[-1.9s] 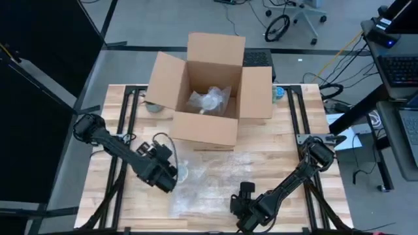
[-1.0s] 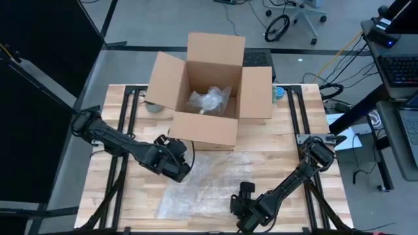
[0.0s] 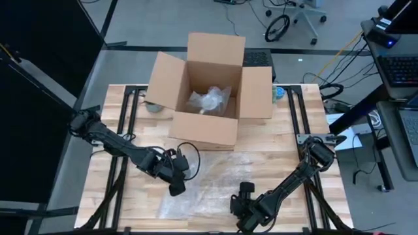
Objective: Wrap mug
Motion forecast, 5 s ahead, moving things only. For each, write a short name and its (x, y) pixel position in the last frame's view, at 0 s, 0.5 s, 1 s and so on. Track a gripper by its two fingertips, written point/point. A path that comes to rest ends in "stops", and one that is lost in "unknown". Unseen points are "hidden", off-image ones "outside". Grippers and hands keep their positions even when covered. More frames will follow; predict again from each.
light blue mug: (184, 174) (187, 175) (187, 176) (188, 176) (189, 176) stops
bubble wrap sheet: (207, 185) (210, 186) (212, 187) (213, 187) (213, 187) (211, 186) (206, 186) (197, 187) (193, 187) stops
left gripper: (182, 172)/(179, 175) (185, 174)/(182, 176) (185, 174)/(183, 177) (187, 174)/(184, 177) (189, 174)/(186, 177) (191, 175)/(188, 177) (196, 175)/(194, 178) (197, 176)/(195, 178) (194, 176)/(192, 179) (196, 172)/(193, 183) (198, 172)/(196, 184)
right gripper: (234, 200)/(234, 208) (234, 198)/(234, 208) (248, 189)/(248, 200) (249, 194)/(250, 198) (242, 192)/(243, 194) (233, 182)/(233, 184) (216, 177)/(216, 178) (200, 172)/(200, 175) (191, 174)/(191, 177) stops

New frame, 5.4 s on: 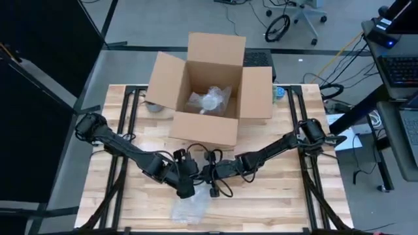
left gripper: (200, 171)/(197, 184) (199, 174)/(196, 186) (195, 176)/(193, 183) (195, 177)/(194, 181) (195, 177)/(193, 181) (194, 178)/(193, 182) (193, 178)/(192, 182) (191, 174)/(190, 184) (189, 171)/(189, 185) (194, 168)/(196, 183) (196, 170)/(198, 181)
right gripper: (191, 175)/(191, 178) (192, 174)/(192, 177) (191, 170)/(193, 179) (210, 167)/(211, 180) (205, 170)/(206, 180) (200, 172)/(201, 181) (195, 174)/(196, 181) stops

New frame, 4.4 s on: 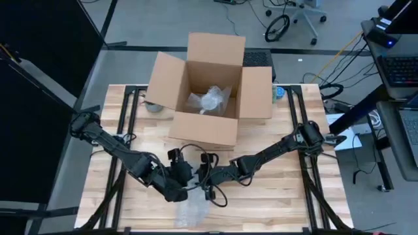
left gripper: (194, 167)/(196, 183) (196, 170)/(197, 181) (197, 174)/(198, 180) (196, 176)/(197, 179) (196, 176)/(196, 179) (196, 175)/(196, 179) (195, 176)/(195, 181) (191, 180)/(188, 190) (193, 183)/(187, 196) (196, 186)/(191, 195) (197, 188)/(194, 193)
right gripper: (197, 176)/(197, 180) (197, 176)/(197, 180) (196, 175)/(197, 181) (195, 172)/(197, 182) (193, 171)/(195, 182) (191, 173)/(192, 180) (189, 174)/(189, 179) (189, 175)/(189, 178) (190, 175)/(190, 178) (193, 174)/(193, 178) (204, 168)/(205, 177)

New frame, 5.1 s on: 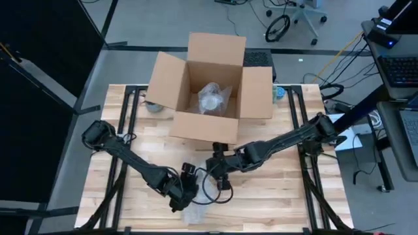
bubble wrap sheet: (197, 191) (197, 191) (195, 190) (192, 189) (191, 187) (191, 184) (192, 181) (195, 179) stops
left gripper: (197, 189)/(195, 193) (197, 189)/(195, 193) (197, 189)/(194, 193) (194, 191)/(192, 197) (185, 201)/(184, 205) (191, 197)/(190, 200) (196, 190)/(195, 193) (197, 179)/(197, 183) stops
right gripper: (206, 166)/(208, 176) (212, 183)/(213, 194) (197, 175)/(197, 185) (195, 174)/(194, 179) (195, 175)/(194, 179) (195, 175)/(194, 179) (195, 175)/(194, 179) (197, 172)/(197, 178) (205, 165)/(207, 176) (200, 173)/(205, 183) (198, 175)/(202, 183)

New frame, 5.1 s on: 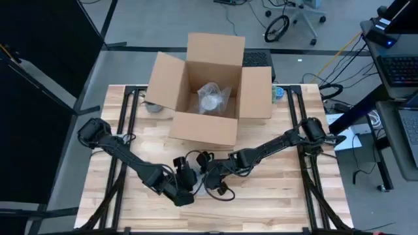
light blue mug: (197, 181) (199, 181) (201, 181) (204, 181) (212, 180) (215, 179) (217, 179) (219, 178) (220, 177) stops
bubble wrap sheet: (197, 180) (199, 180) (201, 180) (204, 180) (210, 182) (212, 182) (216, 179) (219, 178) (220, 176) (220, 174) (222, 172)
left gripper: (198, 178)/(198, 181) (199, 180)/(199, 183) (202, 179)/(202, 184) (203, 180)/(204, 186) (198, 186)/(199, 194) (197, 198)/(197, 204) (208, 187)/(209, 195) (214, 175)/(216, 185) (218, 172)/(218, 179) stops
right gripper: (197, 175)/(202, 182) (199, 178)/(202, 182) (202, 178)/(205, 182) (207, 178)/(209, 182) (217, 177)/(219, 181) (216, 177)/(218, 180) (217, 176)/(219, 180) (217, 176)/(219, 179) (217, 176)/(219, 180) (218, 174)/(221, 181) (224, 165)/(228, 176)

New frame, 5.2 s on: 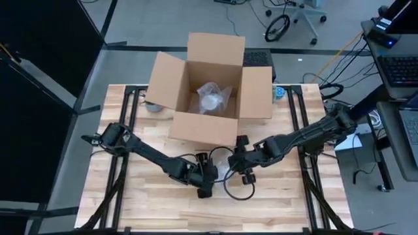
light blue mug: (222, 174) (222, 175) (223, 176) (223, 176) (223, 175) (229, 170) (230, 169) (229, 168) (229, 169) (230, 174) (232, 191)
bubble wrap sheet: (223, 171) (223, 173) (223, 176) (224, 177) (224, 175) (230, 170) (230, 169) (229, 168) (229, 169) (230, 174) (232, 191)
left gripper: (219, 172)/(218, 176) (220, 173)/(220, 177) (222, 174)/(221, 178) (224, 174)/(223, 178) (225, 173)/(224, 177) (230, 165)/(229, 168) (230, 162)/(230, 166) (230, 161)/(229, 165) (230, 161)/(229, 166) (228, 166)/(227, 174) (215, 182)/(215, 192)
right gripper: (228, 161)/(231, 173) (227, 165)/(230, 176) (226, 169)/(229, 179) (226, 171)/(228, 180) (222, 169)/(225, 177) (232, 162)/(235, 171) (233, 162)/(236, 171) (230, 164)/(234, 173) (226, 171)/(228, 175) (228, 176)/(231, 180) (237, 188)/(240, 192)

